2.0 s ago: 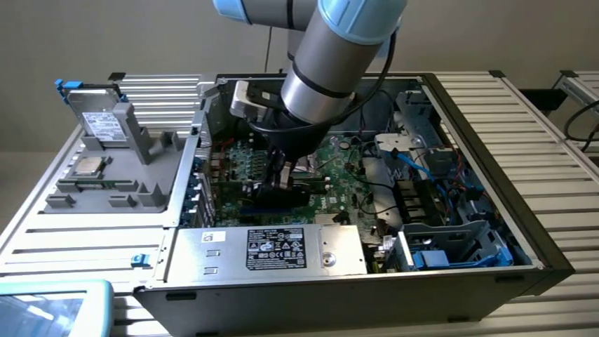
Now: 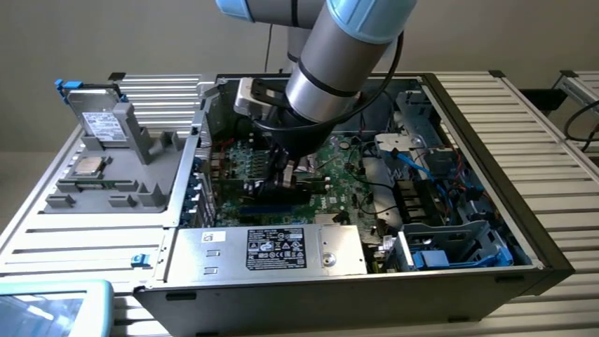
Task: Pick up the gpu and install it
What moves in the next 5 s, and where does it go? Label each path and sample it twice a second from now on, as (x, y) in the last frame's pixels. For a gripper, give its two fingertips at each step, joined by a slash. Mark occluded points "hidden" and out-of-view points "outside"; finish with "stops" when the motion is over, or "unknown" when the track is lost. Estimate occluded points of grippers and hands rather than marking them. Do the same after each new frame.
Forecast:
graphics card: (261, 192) (262, 191) (264, 190) (266, 188) (268, 187) (270, 187) (271, 188) (271, 189) stops

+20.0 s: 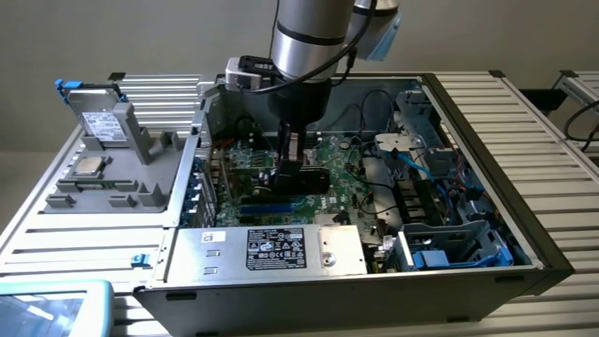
graphics card: (278, 182) (276, 181) (272, 182) (268, 184) (266, 186) (264, 188) (263, 190) stops
gripper: (283, 173)/(283, 181) (282, 173)/(282, 181) (277, 174)/(277, 182) (273, 177)/(273, 185) (272, 178)/(272, 186) (272, 181)/(272, 189) (270, 182)/(270, 191) stops

